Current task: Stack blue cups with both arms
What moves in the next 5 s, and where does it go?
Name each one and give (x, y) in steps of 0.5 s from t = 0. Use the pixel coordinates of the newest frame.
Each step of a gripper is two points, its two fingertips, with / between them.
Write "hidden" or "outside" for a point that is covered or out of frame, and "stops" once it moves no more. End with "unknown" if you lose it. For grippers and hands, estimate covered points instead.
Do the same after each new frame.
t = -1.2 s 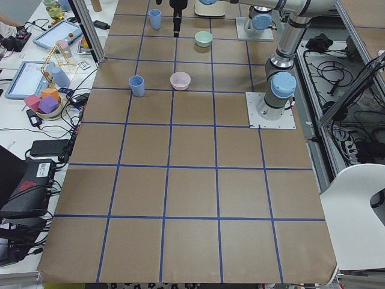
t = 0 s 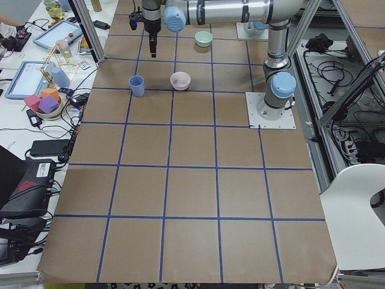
blue cup: (137, 86) (137, 86) (137, 86) (145, 75) (152, 64) (159, 54) stops
right gripper: (153, 57)/(153, 54) (145, 71)/(145, 67) (136, 84)/(137, 80) (144, 73)/(145, 70) (152, 61)/(153, 58) (160, 50)/(160, 47) (164, 43)/(164, 40) (179, 39)/(179, 36) (190, 36)/(190, 33) (183, 41)/(184, 38) (181, 42)/(182, 39)

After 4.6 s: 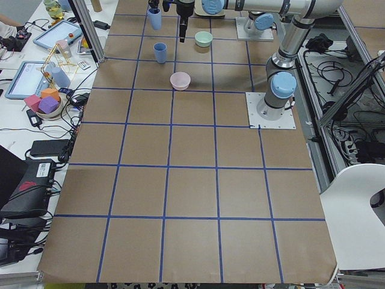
blue cup: (155, 19) (157, 27) (160, 34) (162, 40) (161, 40) (160, 41) (160, 44) stops
left gripper: (154, 14)/(154, 11) (157, 21)/(157, 18) (160, 28)/(160, 25) (163, 35)/(163, 32) (161, 34)/(161, 31) (160, 30)/(160, 27) (160, 23)/(160, 20) (159, 16)/(159, 13) outside outside outside

